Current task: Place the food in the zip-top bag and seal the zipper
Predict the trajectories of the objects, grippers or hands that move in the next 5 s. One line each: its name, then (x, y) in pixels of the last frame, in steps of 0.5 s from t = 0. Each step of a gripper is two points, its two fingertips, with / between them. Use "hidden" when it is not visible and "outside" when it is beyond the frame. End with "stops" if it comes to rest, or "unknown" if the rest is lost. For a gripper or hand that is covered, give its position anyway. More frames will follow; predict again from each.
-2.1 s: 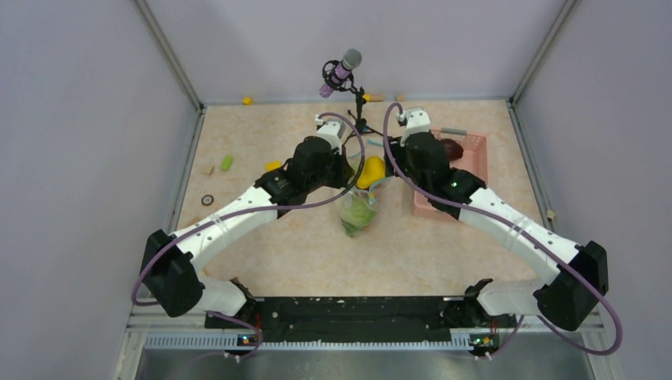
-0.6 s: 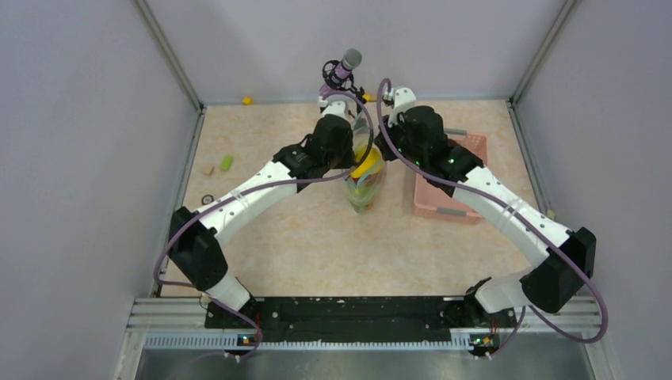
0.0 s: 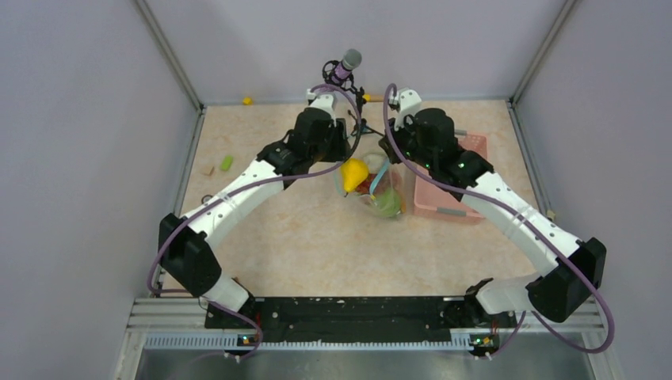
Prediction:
yellow pear: (354, 174) (354, 173) (348, 181) (344, 185) (344, 185) (344, 185) (346, 186) stops
dark red apple: hidden hidden (449, 150) (449, 150) (449, 150) (436, 151) (398, 153) (361, 159) (361, 162) (365, 167) (371, 172)
pale white-green vegetable: (373, 168) (372, 167) (362, 171) (357, 173) (357, 173) (357, 174) (358, 174) hidden hidden hidden (358, 168)
reddish grape bunch: (366, 185) (365, 185) (360, 193) (358, 197) (357, 197) (357, 197) (358, 198) (359, 198) (362, 197) (365, 195) (367, 194)
robot's left gripper: (334, 147)/(349, 147) (349, 147)/(349, 147) (336, 154)/(336, 154) (332, 155)/(332, 155) (333, 156)/(333, 156) (335, 155)/(335, 155) stops
robot's right gripper: (380, 141)/(381, 141) (378, 142)/(379, 142) (380, 144)/(407, 127) (434, 129)/(463, 129) (436, 151)/(461, 143) (438, 152)/(455, 147) (435, 137)/(453, 130) (362, 167)/(368, 146) (355, 172)/(365, 157) (362, 171)/(381, 158) (361, 177)/(382, 157)

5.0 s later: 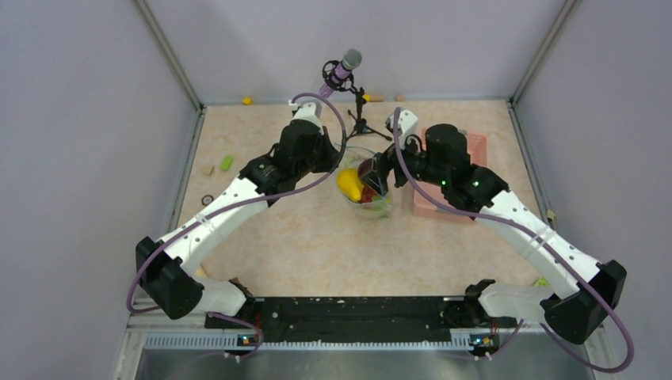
clear zip-top bag: (364, 184) (364, 184) (360, 181) (360, 179) (363, 180) (364, 181) (363, 181) (362, 181) (360, 181) (353, 182) (345, 184)
yellow pear: (350, 184) (350, 184) (345, 181) (346, 181) (350, 183) (352, 183) (352, 181) (350, 180) (346, 180) (340, 177) (335, 174)
dark red apple: (372, 172) (372, 174) (368, 175) (370, 179) (375, 183) (377, 184) (376, 183) (375, 183) (372, 184) (366, 183) (360, 183)
green cabbage: (377, 204) (377, 204) (373, 201) (370, 198) (370, 198) (369, 198) (369, 197) (369, 197) (368, 198) (362, 203) (357, 208)
pale white-green vegetable: (358, 168) (358, 168) (357, 167) (357, 166) hidden hidden (358, 170) (357, 170) (355, 170) (342, 182) (329, 195)
reddish grape bunch: (368, 194) (368, 194) (364, 192) (365, 191) hidden hidden (360, 194) (359, 194) (357, 194) (351, 194) (344, 194)
robot's left gripper: (338, 154)/(338, 154) (338, 154)/(338, 154) (339, 156)/(339, 156) (339, 157)/(339, 157) (345, 161)/(345, 161) (343, 159)/(343, 159) (340, 156)/(340, 156) (338, 157)/(338, 157) (333, 156)/(333, 156) (313, 146)/(313, 146) (303, 145)/(303, 145)
robot's right gripper: (361, 177)/(381, 157) (373, 181)/(393, 161) (370, 176)/(376, 171) (370, 168)/(376, 163) (360, 170)/(365, 167) (348, 163)/(368, 146) (380, 199)/(400, 181) (381, 213)/(397, 201) (381, 204)/(382, 203) (387, 172)/(388, 171) (373, 180)/(374, 179)

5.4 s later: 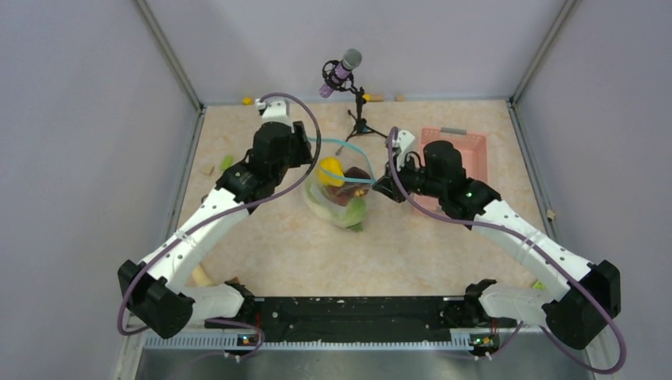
clear zip-top bag: (339, 185) (353, 190) (367, 199) (370, 208) (371, 209) (368, 203) (357, 192) (352, 194) (353, 199) stops
yellow pear: (331, 172) (339, 173) (346, 180) (343, 195) (346, 193) (339, 188) (324, 182) (319, 184) (321, 189) stops
dark red apple: (356, 183) (361, 184) (364, 188) (361, 195) (361, 194) (359, 185) (350, 177) (347, 179) (348, 185) stops
green cabbage: (353, 212) (361, 219) (375, 226) (389, 228) (386, 230) (388, 218) (380, 203) (376, 206) (377, 213) stops
pale white-green vegetable: (319, 205) (337, 212) (356, 224) (366, 236) (364, 237) (365, 231) (354, 219) (351, 223) (352, 229) stops
reddish grape bunch: (339, 194) (349, 199) (360, 205) (363, 210) (364, 206) (362, 197) (352, 187) (350, 190) (351, 195) stops
robot's left gripper: (290, 146)/(308, 144) (312, 122)/(339, 145) (350, 140)/(357, 177) (374, 160)/(374, 192) (375, 188)/(375, 188) (372, 171)/(372, 171) (359, 164)/(359, 164) (355, 165)/(355, 165) (358, 175)/(358, 175) stops
robot's right gripper: (374, 185)/(375, 183) (378, 176)/(379, 175) (374, 185)/(374, 183) (376, 187)/(376, 185) (382, 186)/(383, 184) (387, 193)/(397, 175) (383, 183)/(394, 170) (378, 180)/(388, 168) (376, 175)/(383, 167) (372, 174)/(374, 171) (370, 176)/(371, 174)

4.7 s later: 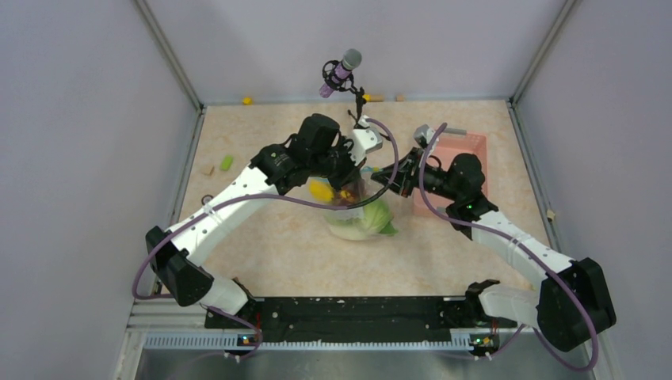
clear zip-top bag: (354, 202) (354, 202) (355, 203) (357, 206) (360, 210) (361, 211) (361, 211) (361, 211) (361, 211) (366, 214) (357, 208)
yellow pear: (321, 191) (322, 192) (323, 193) (325, 194) (329, 196) (332, 194) (333, 193) (334, 194) (335, 195) (343, 191) (326, 195)
dark red apple: (349, 189) (349, 190) (351, 191) (352, 193) (354, 195) (357, 195) (358, 195) (358, 195) (359, 195) (362, 194) (344, 187)
green cabbage: (376, 216) (377, 217) (379, 218) (381, 220) (384, 224) (385, 226) (385, 227) (385, 228) (385, 229) (384, 233) (380, 214)
reddish grape bunch: (351, 198) (351, 200) (351, 201) (352, 204) (354, 211) (356, 211) (355, 211) (356, 211) (358, 209) (363, 207) (353, 199)
robot's left gripper: (360, 177)/(360, 177) (360, 178)/(360, 178) (360, 179)/(360, 179) (360, 180)/(360, 180) (356, 161)/(370, 190) (376, 166)/(382, 196) (382, 177)/(384, 193) (382, 184)/(383, 189) (382, 188)/(382, 189) (379, 184)/(379, 185) (360, 173)/(361, 174)
robot's right gripper: (372, 174)/(373, 173) (369, 178)/(371, 176) (370, 181)/(371, 178) (368, 179)/(368, 178) (370, 190)/(371, 190) (374, 190)/(374, 190) (375, 190)/(375, 189) (375, 190)/(375, 189) (375, 190)/(375, 190) (381, 189)/(381, 189) (392, 180)/(393, 180)

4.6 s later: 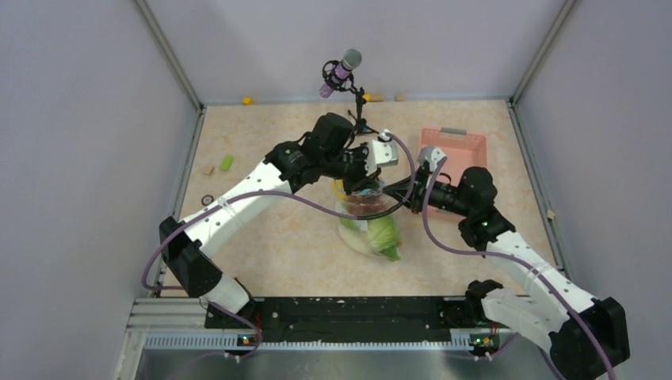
clear zip-top bag: (368, 215) (355, 207) (348, 209) stops
yellow pear: (345, 189) (325, 198) (327, 212) (327, 206) (327, 206) (328, 203) (328, 203) (327, 205) (326, 203) (324, 205) (322, 208)
dark red apple: (363, 194) (342, 187) (341, 195) (344, 195) (343, 195) (345, 194) (344, 194) (343, 195) (340, 193) (337, 192) (334, 192)
green cabbage: (383, 235) (380, 211) (379, 208) (383, 217) stops
reddish grape bunch: (364, 206) (352, 199) (354, 203) (356, 207) (357, 206) (358, 207) (358, 208) (358, 209) (356, 206) stops
robot's left gripper: (377, 183)/(377, 185) (359, 172)/(360, 173) (365, 180)/(365, 181) (368, 181)/(369, 183) (367, 181)/(368, 182) (371, 183)/(371, 184) (368, 187)/(368, 188) (369, 188)/(369, 190) (368, 187)/(368, 188) (360, 185)/(361, 186) (357, 182)/(357, 184)
robot's right gripper: (384, 188)/(384, 187) (391, 181)/(391, 180) (369, 193)/(374, 172) (359, 188)/(361, 172) (357, 186)/(357, 179) (363, 188)/(364, 181) (362, 199)/(365, 180) (358, 199)/(360, 182) (357, 189)/(357, 188) (364, 190)/(364, 189) (364, 192)/(365, 187)

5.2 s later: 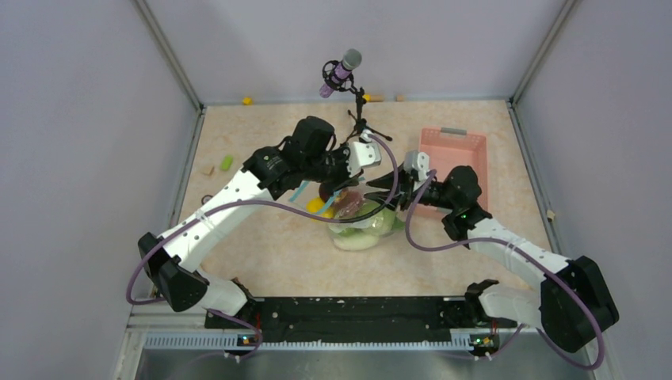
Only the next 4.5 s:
clear zip-top bag: (348, 212) (348, 212) (347, 212) (346, 212) (345, 213) (347, 214) (347, 215) (346, 216) (349, 218) (357, 222)
green cabbage: (379, 218) (378, 216) (379, 216) (378, 215) (377, 214) (378, 216) (379, 217) (379, 218) (381, 225) (384, 235)
robot's left gripper: (357, 181)/(358, 182) (358, 182)/(359, 184) (359, 183)/(359, 185) (352, 179)/(353, 180) (355, 185)/(355, 186) (356, 188)/(356, 189) (355, 187)/(356, 189) (355, 187)/(355, 189) (360, 194)/(360, 195) (370, 197)/(370, 199)
robot's right gripper: (363, 194)/(365, 184) (363, 187)/(364, 182) (360, 186)/(360, 185) (369, 179)/(369, 178) (362, 190)/(365, 178) (359, 186)/(359, 186) (369, 186)/(369, 185) (370, 191)/(371, 187) (362, 207)/(364, 190) (364, 200)/(364, 199)

